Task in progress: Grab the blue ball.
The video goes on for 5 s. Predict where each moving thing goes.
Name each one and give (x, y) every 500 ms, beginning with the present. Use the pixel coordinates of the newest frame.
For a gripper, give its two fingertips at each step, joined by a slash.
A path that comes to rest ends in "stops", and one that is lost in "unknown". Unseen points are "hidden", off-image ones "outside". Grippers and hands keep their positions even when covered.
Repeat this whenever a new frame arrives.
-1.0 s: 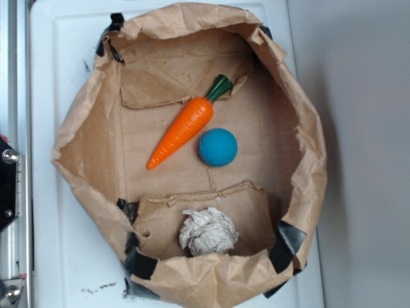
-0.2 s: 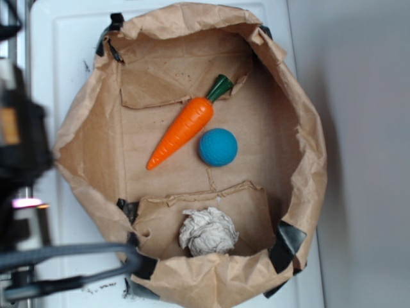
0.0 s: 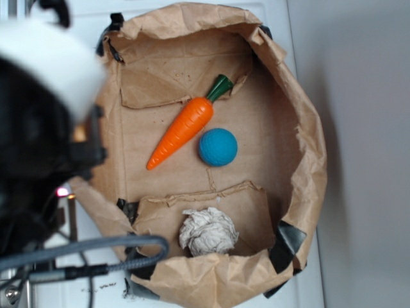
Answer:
black robot gripper: (42, 116)/(42, 176) (172, 98)/(172, 156) (205, 90)/(205, 148) (184, 96)/(182, 150) (182, 104)/(178, 154) (208, 116)/(202, 163) (221, 124)/(215, 168) (214, 127)/(210, 168) (206, 128)/(204, 163) (214, 104)/(211, 141) (219, 90)/(215, 127)

